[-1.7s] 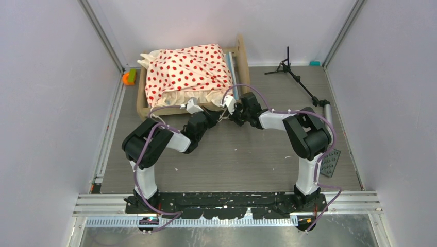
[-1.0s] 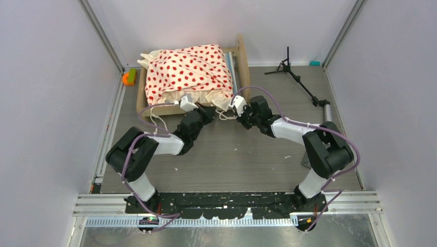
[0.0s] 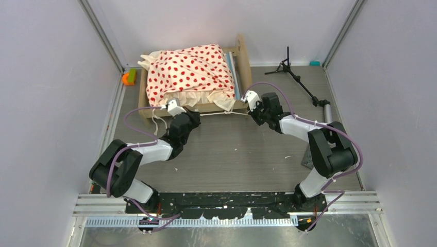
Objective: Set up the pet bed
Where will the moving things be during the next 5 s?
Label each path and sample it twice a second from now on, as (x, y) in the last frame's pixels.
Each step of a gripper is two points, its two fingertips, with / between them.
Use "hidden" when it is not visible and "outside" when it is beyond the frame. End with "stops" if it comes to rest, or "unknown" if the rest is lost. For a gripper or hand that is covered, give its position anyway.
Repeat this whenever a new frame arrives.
wooden pet bed with striped base: (195, 81) (196, 81) (196, 81) (196, 81) (196, 81) (196, 81) (196, 81) (202, 87) (205, 110) (207, 121) (207, 121)
large red-dotted ruffled cushion with ties: (189, 76) (190, 77) (190, 77) (190, 77) (190, 77) (190, 77) (190, 77) (194, 83) (196, 107) (198, 119) (198, 119)
robot's left gripper: (197, 112)/(198, 112) (202, 121)/(202, 121) (210, 121)/(211, 121) (205, 121)/(206, 120) (201, 127)/(209, 124) (178, 129)/(190, 126) (157, 138)/(170, 134) (146, 140)/(161, 136) (140, 141)/(157, 136) (137, 127)/(160, 124) (146, 122)/(169, 121)
robot's right gripper: (254, 115)/(254, 115) (257, 107)/(257, 107) (262, 95)/(262, 95) (261, 90)/(261, 89) (260, 91)/(275, 86) (253, 66)/(270, 65) (243, 79)/(254, 78) (253, 79)/(256, 78) (257, 90)/(260, 88) (253, 77)/(263, 70) (266, 79)/(284, 85)

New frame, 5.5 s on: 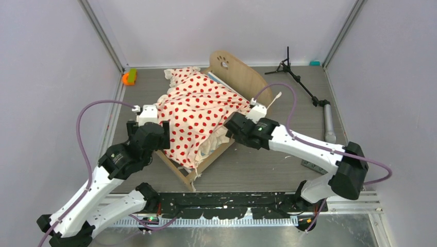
wooden pet bed with striped base: (207, 121) (208, 121) (209, 123) (212, 126) (220, 121) (223, 119) (223, 119) (223, 119) (223, 119) (223, 114) (224, 110)
large red-dotted ruffled cushion with ties: (198, 119) (200, 121) (203, 124) (208, 132) (218, 125) (220, 123) (219, 123) (218, 123) (218, 123) (220, 116) (225, 113)
small red-dotted pillow: (182, 80) (181, 81) (178, 83) (154, 96) (148, 99) stops
robot's left gripper: (143, 135)/(165, 134) (139, 135)/(161, 134) (138, 135)/(160, 134) (138, 135)/(160, 134) (153, 119)/(176, 121) (151, 117)/(174, 118) (149, 129)/(171, 130) (148, 129)/(170, 130) (148, 129)/(170, 130) (148, 129)/(170, 130) (144, 130)/(167, 131)
robot's right gripper: (232, 132)/(247, 138) (229, 136)/(237, 141) (247, 129)/(249, 129) (249, 120)/(252, 119) (251, 101)/(256, 98) (267, 87)/(283, 92) (249, 129)/(265, 141) (251, 154)/(264, 164) (256, 151)/(264, 160) (269, 138)/(273, 142) (276, 128)/(281, 131)

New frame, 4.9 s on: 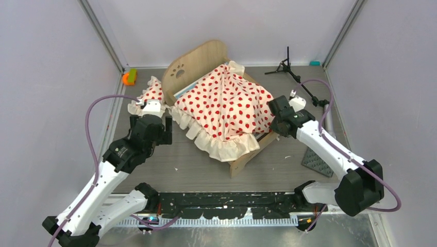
wooden pet bed with striped base: (223, 110) (226, 115) (226, 115) (222, 116) (216, 117) stops
large red-dotted ruffled cushion with ties: (224, 113) (231, 118) (231, 118) (229, 119) (227, 121) (223, 122) stops
robot's left gripper: (145, 130)/(167, 131) (140, 127)/(164, 128) (159, 70)/(181, 74) (177, 67)/(187, 71) (170, 82)/(173, 83) (154, 104)/(159, 104) (144, 91)/(158, 90) (161, 132)/(171, 132) (182, 141)/(194, 141) (184, 146)/(197, 146) (188, 139)/(189, 139)
robot's right gripper: (275, 128)/(280, 131) (285, 131)/(290, 133) (284, 129)/(289, 131) (281, 129)/(287, 130) (278, 114)/(283, 115) (263, 97)/(271, 96) (273, 91)/(290, 92) (227, 139)/(240, 132) (248, 119)/(267, 119) (249, 119)/(267, 117) (255, 118)/(255, 118)

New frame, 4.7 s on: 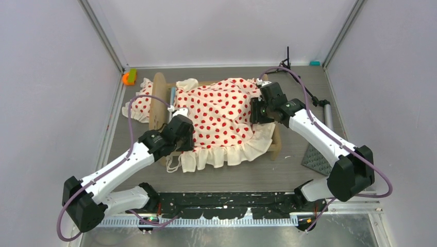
large red-dotted ruffled cushion with ties: (222, 123) (220, 119) (219, 116) (217, 115) (216, 115) (215, 115) (213, 115) stops
robot's left gripper: (188, 144)/(193, 144) (181, 115)/(182, 115) (174, 113)/(174, 113) (173, 115)/(173, 115) (164, 113)/(178, 113) (172, 109)/(187, 111) (213, 117)/(228, 129) (241, 116)/(255, 130) (246, 112)/(250, 115) (243, 108)/(243, 108) (239, 99)/(239, 99)
robot's right gripper: (251, 120)/(259, 120) (259, 109)/(259, 109) (266, 121)/(281, 121) (258, 121)/(275, 121) (256, 131)/(271, 133) (259, 125)/(260, 126) (252, 103)/(252, 103) (253, 102)/(253, 102) (254, 103)/(254, 103) (262, 107)/(267, 109) (267, 119)/(271, 120)

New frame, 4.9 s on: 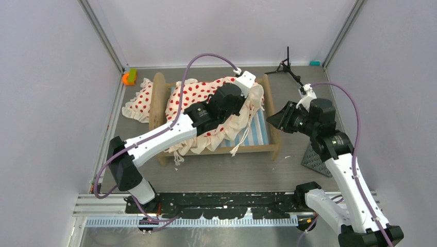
robot's left gripper: (239, 98)/(239, 99) (237, 100)/(238, 100) (237, 96)/(237, 96) (236, 95)/(236, 96) (235, 94)/(236, 94) stops
robot's right gripper: (268, 119)/(272, 120) (258, 110)/(263, 112) (254, 108)/(259, 110) (250, 109)/(254, 111) (249, 115)/(253, 117) (244, 125)/(249, 125) (245, 120)/(248, 119) (243, 115)/(247, 114) (241, 113)/(243, 112) (253, 107)/(253, 107) (261, 110)/(261, 110)

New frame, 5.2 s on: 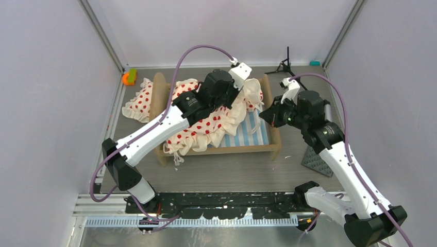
robot's left gripper: (234, 93)/(234, 93) (234, 95)/(234, 95) (233, 98)/(234, 99) (234, 105)/(235, 105) (231, 105)/(232, 105) (231, 102)/(232, 103) (228, 103)/(228, 104) (225, 102)/(226, 103) stops
robot's right gripper: (261, 114)/(261, 114) (261, 110)/(261, 110) (260, 119)/(260, 119) (262, 126)/(262, 126) (265, 122)/(265, 122) (271, 116)/(273, 116) (250, 126)/(254, 125) (258, 132)/(268, 132) (252, 126)/(260, 123) (246, 119)/(252, 114) (244, 121)/(250, 117)

